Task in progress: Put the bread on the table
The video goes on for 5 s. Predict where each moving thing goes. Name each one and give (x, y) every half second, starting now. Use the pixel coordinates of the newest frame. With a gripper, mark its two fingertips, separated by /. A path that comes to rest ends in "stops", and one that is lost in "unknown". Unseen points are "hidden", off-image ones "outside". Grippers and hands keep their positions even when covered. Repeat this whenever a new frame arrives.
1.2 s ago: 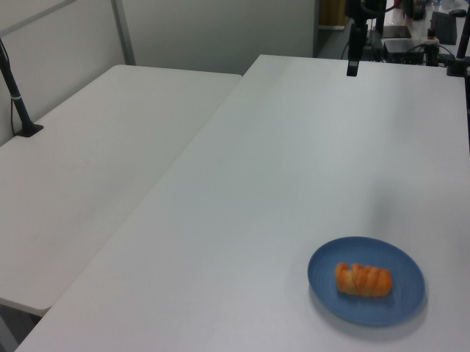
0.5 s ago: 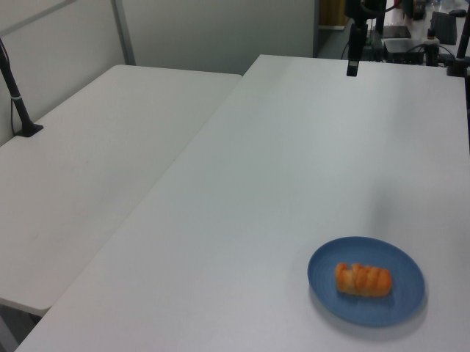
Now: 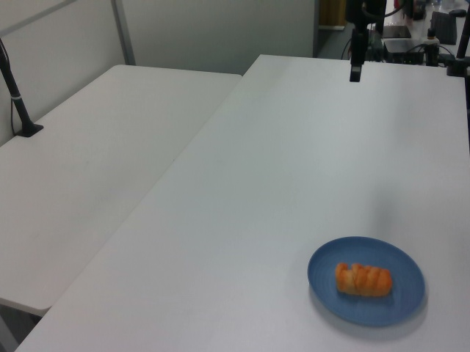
golden bread roll: (363, 280) (363, 280) (363, 280) (363, 280) (363, 280) (363, 280) (363, 279) (356, 267) (328, 231) (279, 203) (234, 214)
gripper: (356, 68)/(354, 82) (380, 93)/(386, 106) (409, 135)/(426, 152) (411, 196)/(426, 221) (395, 241)/(401, 269) (376, 258)/(376, 287) (370, 268)/(370, 293) (367, 276)/(367, 286) (337, 234)/(336, 244) (285, 194)/(282, 202) (238, 217)/(234, 226)

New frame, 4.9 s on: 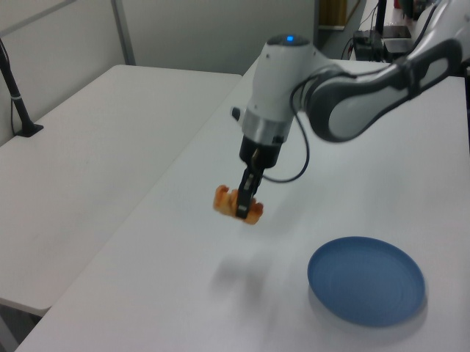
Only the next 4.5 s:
golden bread roll: (238, 205) (222, 244) (214, 253) stops
gripper: (245, 208)/(241, 216) (228, 245)/(225, 254) (225, 245)/(218, 261) (224, 234)/(214, 256) (250, 185)/(239, 208) (317, 100)/(305, 118) (366, 49)/(351, 64) (383, 40)/(366, 53) (359, 49)/(350, 61) (349, 49)/(343, 60)

